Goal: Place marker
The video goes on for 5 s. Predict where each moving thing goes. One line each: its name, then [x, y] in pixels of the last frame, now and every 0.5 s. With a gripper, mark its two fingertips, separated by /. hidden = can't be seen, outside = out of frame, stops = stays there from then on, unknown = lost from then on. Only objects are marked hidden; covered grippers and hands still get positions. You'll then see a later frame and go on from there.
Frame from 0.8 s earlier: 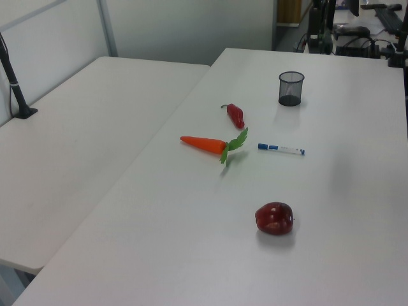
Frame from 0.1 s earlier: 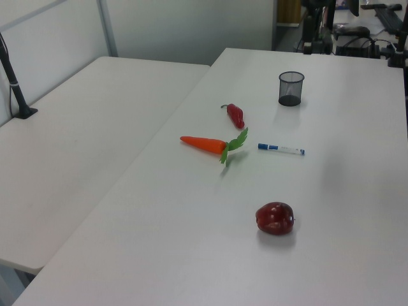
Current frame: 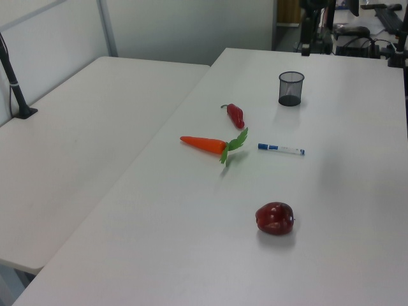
blue and white marker: [281, 149] [281, 149] [281, 149] [281, 149] [281, 149] [281, 149] [283, 133] [286, 97] [284, 66] [283, 59] [283, 64]
gripper: [309, 44]/[303, 57] [290, 84]/[285, 98] [281, 116]/[275, 130] [275, 136]/[269, 149] [269, 146]/[266, 153] [268, 149]/[267, 151] [271, 133]/[269, 136] [271, 95]/[268, 98] [275, 58]/[272, 60] [274, 45]/[271, 47] [275, 56]/[272, 58]

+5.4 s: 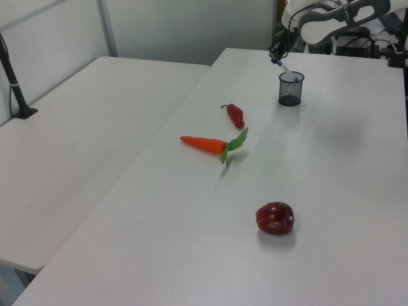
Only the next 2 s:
blue and white marker: [286, 69] [289, 82] stops
gripper: [277, 60]/[274, 62] [282, 56]/[269, 63] [271, 55]/[256, 66] [265, 56]/[252, 69] [298, 45]/[289, 58]

